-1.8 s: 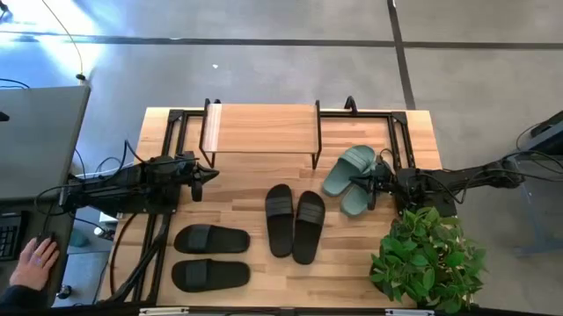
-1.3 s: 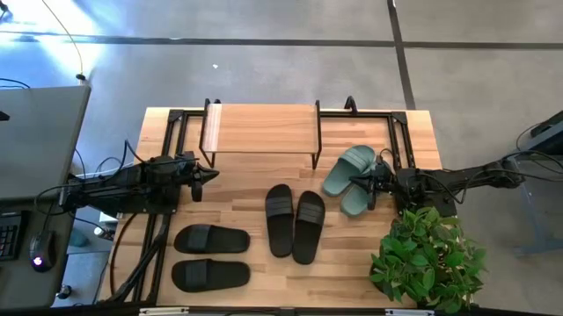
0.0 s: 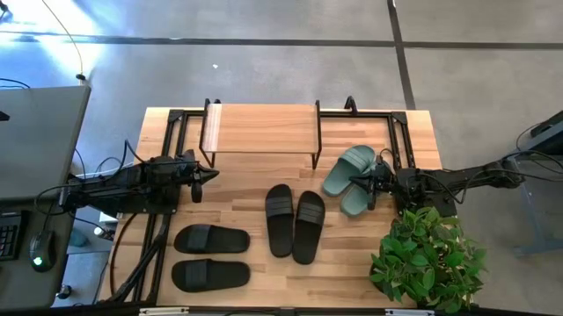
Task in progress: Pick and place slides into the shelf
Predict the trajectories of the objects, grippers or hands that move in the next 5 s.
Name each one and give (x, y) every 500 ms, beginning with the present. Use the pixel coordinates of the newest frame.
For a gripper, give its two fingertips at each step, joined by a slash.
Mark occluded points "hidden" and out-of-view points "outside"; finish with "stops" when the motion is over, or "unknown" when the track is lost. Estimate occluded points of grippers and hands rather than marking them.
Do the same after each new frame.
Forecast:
robot's left gripper: (220, 174)/(220, 174) (221, 169)/(221, 169) (213, 155)/(213, 155) (193, 150)/(192, 150) (166, 149)/(166, 149) (208, 153)/(208, 153) (221, 160)/(221, 160) (220, 170)/(220, 170) stops
robot's right gripper: (348, 179)/(348, 179) (348, 178)/(348, 178) (353, 164)/(353, 164) (363, 156)/(363, 156) (393, 149)/(393, 149) (379, 141)/(379, 141) (364, 147)/(367, 142) (346, 161)/(350, 154) (348, 170)/(353, 164) (347, 168)/(352, 162) (346, 166)/(350, 160)

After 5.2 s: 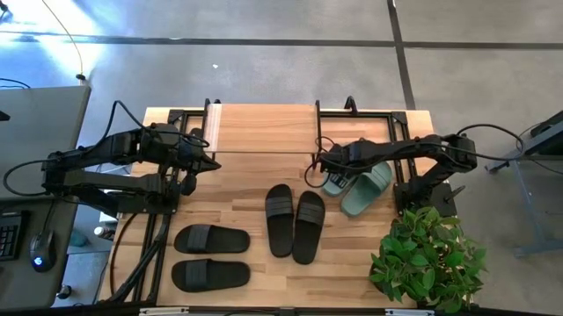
teal slide sandal: (348, 170) (348, 170) (349, 170) (347, 170) (340, 166) (333, 142) (318, 92) (281, 88) (262, 113) (267, 121) (270, 124)
robot's right gripper: (345, 166)/(350, 159) (346, 165)/(352, 156) (355, 164)/(360, 157) (362, 163)/(362, 162) (340, 158)/(340, 158) (342, 137)/(342, 137) (340, 74)/(340, 74) (285, 70)/(285, 70) (265, 101)/(265, 101) (272, 106)/(272, 106) (276, 111)/(276, 111)

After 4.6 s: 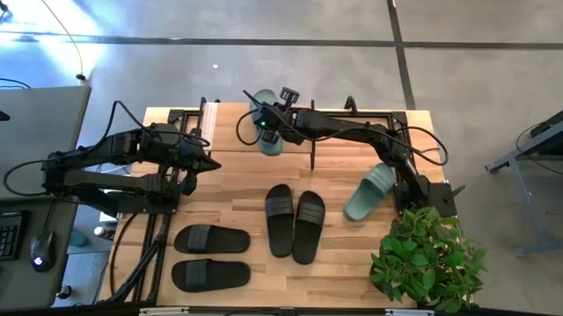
robot's right gripper: (272, 108)/(272, 108) (276, 111)/(276, 111) (276, 114)/(276, 114) (274, 116)/(275, 115) (273, 118)/(275, 113) (265, 112)/(269, 105) (270, 113)/(273, 106) (307, 135)/(311, 128) (333, 170)/(338, 164) (367, 192)/(373, 188) (373, 194)/(379, 190)

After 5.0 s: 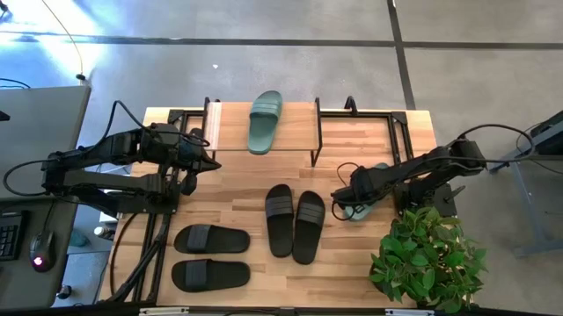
teal slide sandal: (370, 191) (369, 191) (369, 191) (368, 190) (350, 181) (333, 171) (319, 129) (306, 87) (292, 96) (293, 110) (302, 111)
robot's right gripper: (373, 194)/(379, 190) (375, 191)/(381, 187) (379, 192)/(385, 188) (380, 191)/(381, 190) (374, 179)/(374, 179) (348, 160)/(348, 160) (342, 110)/(342, 110) (319, 61)/(319, 61) (290, 81)/(290, 81) (305, 93)/(305, 93) (311, 94)/(311, 94)

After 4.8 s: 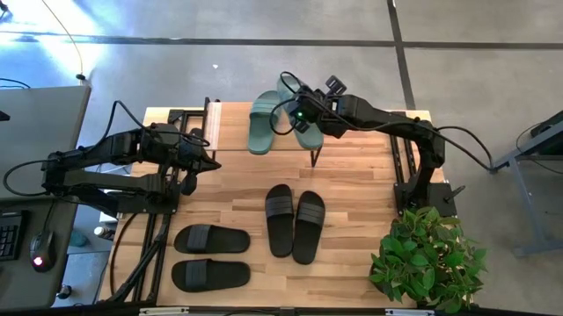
teal slide sandal: (300, 111) (305, 111) (311, 109) (297, 119) (294, 120) stops
robot's right gripper: (310, 95)/(310, 95) (317, 93)/(317, 93) (321, 93)/(321, 93) (308, 106)/(308, 106) (305, 111)/(305, 111) (305, 114)/(305, 114) (305, 107)/(305, 107) (304, 111)/(304, 111) (304, 111)/(304, 111) (299, 114)/(301, 112) (297, 115)/(302, 111)

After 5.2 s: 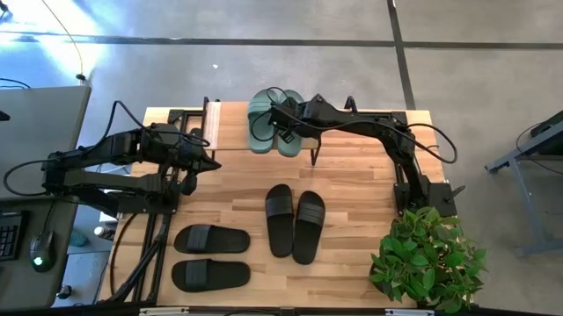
robot's right gripper: (298, 117)/(303, 113) (298, 119)/(304, 115) (294, 162)/(297, 157) (321, 183)/(323, 175) (313, 206)/(316, 198) (304, 217)/(306, 211) (303, 217)/(305, 211) (310, 219)/(312, 213) (314, 210)/(317, 205) (311, 202)/(314, 197) (315, 196)/(317, 195)

